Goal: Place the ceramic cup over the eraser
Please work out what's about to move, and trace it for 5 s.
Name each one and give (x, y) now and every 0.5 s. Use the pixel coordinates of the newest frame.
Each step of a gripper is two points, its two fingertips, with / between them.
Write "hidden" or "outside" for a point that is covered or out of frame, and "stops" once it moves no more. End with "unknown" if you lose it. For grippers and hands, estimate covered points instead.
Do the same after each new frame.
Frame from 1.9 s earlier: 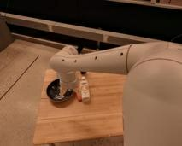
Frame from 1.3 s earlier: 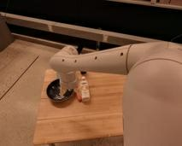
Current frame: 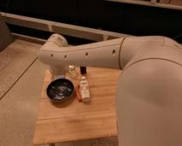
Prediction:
white ceramic cup: (72, 71) (72, 71) (72, 71) (72, 71) (72, 71) (72, 71) (72, 71) (72, 71) (71, 71) (70, 71) (67, 64)
robot's right gripper: (54, 81)/(71, 76) (52, 79)/(69, 73) (60, 76)/(74, 70) (61, 72)/(75, 66) (62, 69)/(74, 62) (63, 70)/(74, 63) (67, 67)/(77, 60) (67, 68)/(76, 62) (64, 70)/(73, 64) (67, 70)/(70, 67) (70, 60)/(71, 60)

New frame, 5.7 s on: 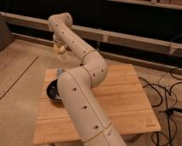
white ceramic cup: (63, 54) (63, 56) (62, 58) (60, 60) (60, 61) (66, 57) (70, 58) (76, 59) (82, 59) (83, 56) (87, 51)
robot's right gripper: (60, 51)/(61, 50) (60, 52)/(61, 51) (59, 55)/(59, 54) (55, 57)/(56, 56) (54, 58)/(55, 57) (64, 51)/(65, 51) (66, 51)/(67, 50) (74, 56)/(74, 55) (77, 55)/(78, 54) (78, 53)/(78, 52) (84, 45)/(85, 45)

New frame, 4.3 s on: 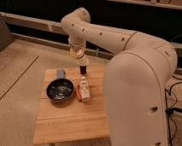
white ceramic cup: (82, 59) (86, 52) (89, 53) (90, 55) (87, 57) (84, 58) (83, 58) (83, 59) (83, 61) (84, 63) (85, 66)
robot's right gripper: (77, 55)/(78, 54) (82, 47)/(83, 46) (87, 47)/(88, 47) (87, 50)/(88, 49) (82, 55)/(83, 55) (80, 54)/(80, 53) (81, 54)/(81, 54) (81, 55)/(81, 54) (80, 57)/(80, 56) (82, 60)/(82, 59) (83, 63)/(83, 62)

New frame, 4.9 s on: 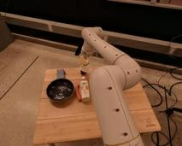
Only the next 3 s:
white ceramic cup: (85, 66) (84, 67) (83, 68) (84, 69) stops

